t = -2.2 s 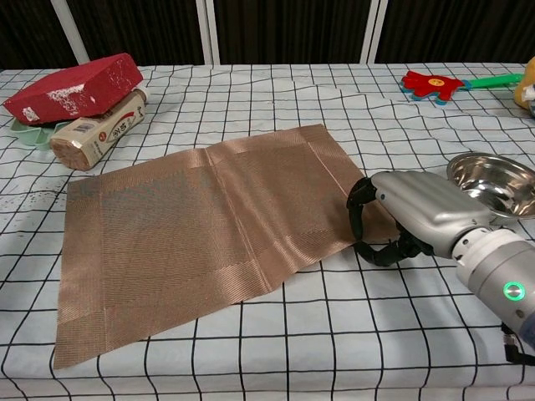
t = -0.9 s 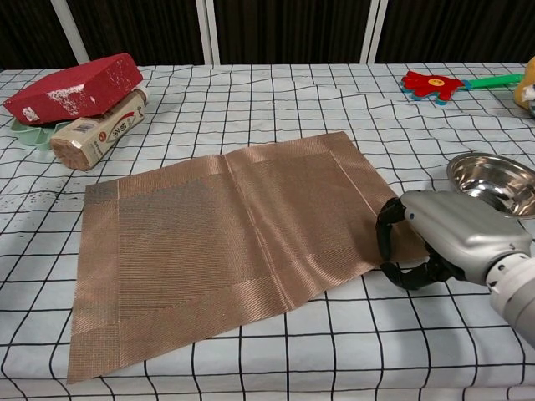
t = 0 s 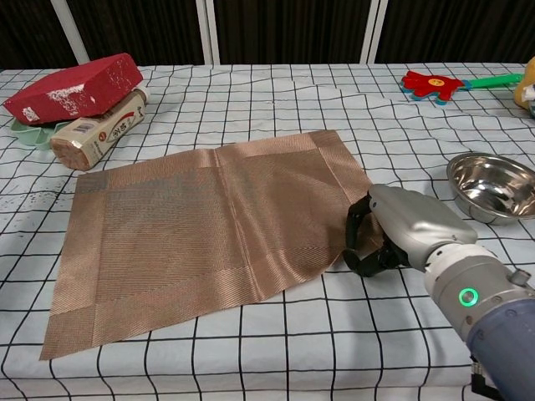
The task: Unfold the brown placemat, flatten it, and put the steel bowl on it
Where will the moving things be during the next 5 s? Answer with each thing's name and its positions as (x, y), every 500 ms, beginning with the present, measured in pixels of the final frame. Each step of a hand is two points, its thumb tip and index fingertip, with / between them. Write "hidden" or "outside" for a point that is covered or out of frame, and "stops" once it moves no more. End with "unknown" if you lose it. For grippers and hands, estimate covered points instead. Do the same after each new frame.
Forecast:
brown placemat: (215, 230) (215, 230) (215, 230) (215, 230) (215, 230) (215, 230) (215, 230) (215, 230) (216, 230) (226, 235) (247, 240)
left robot hand: outside outside outside outside outside (56, 190)/(112, 104) (127, 185)/(176, 138) (206, 181)/(248, 149) (229, 203)/(268, 174) (238, 213)/(280, 183) (253, 221)/(298, 192)
right robot hand: (345, 253)/(351, 246) (355, 267)/(344, 207) (411, 234)/(397, 159) (461, 206)/(447, 129) outside outside outside outside outside outside outside

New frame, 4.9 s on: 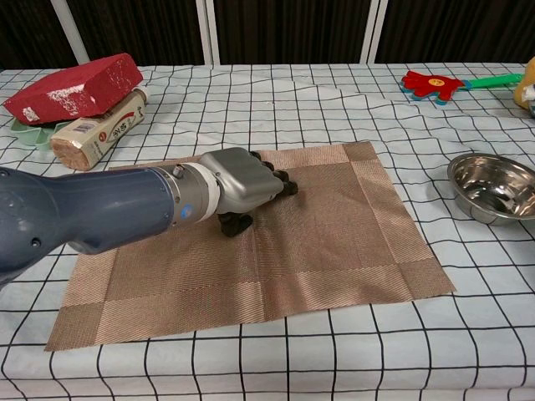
brown placemat: (243, 239) (261, 244) (272, 250) stops
steel bowl: (495, 188) (495, 188) (495, 188) (495, 188) (495, 188) (495, 188) (495, 188) (495, 188) (496, 182) (443, 148) (332, 190)
left robot hand: (250, 220)/(295, 190) (265, 226)/(311, 198) (273, 234)/(321, 202) (251, 213)/(307, 148) (164, 156)/(213, 57) outside outside outside outside outside outside
right robot hand: outside outside outside outside outside outside (517, 221)/(496, 153) (497, 229)/(485, 191) (483, 219)/(488, 206) (426, 190)/(433, 175) (329, 237)/(328, 219)

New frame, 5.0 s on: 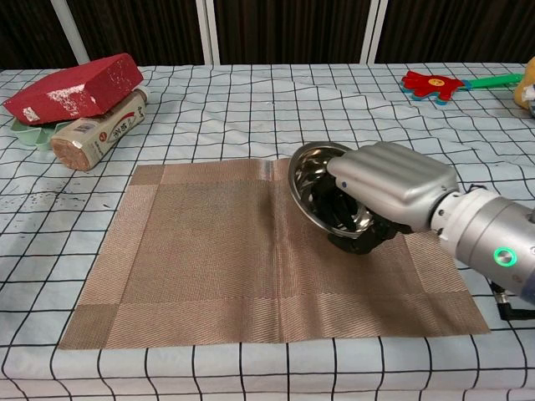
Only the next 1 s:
steel bowl: (332, 190) (302, 201) (302, 208)
right robot hand: (329, 237)/(328, 219) (319, 251)/(313, 228) (322, 263)/(287, 206)

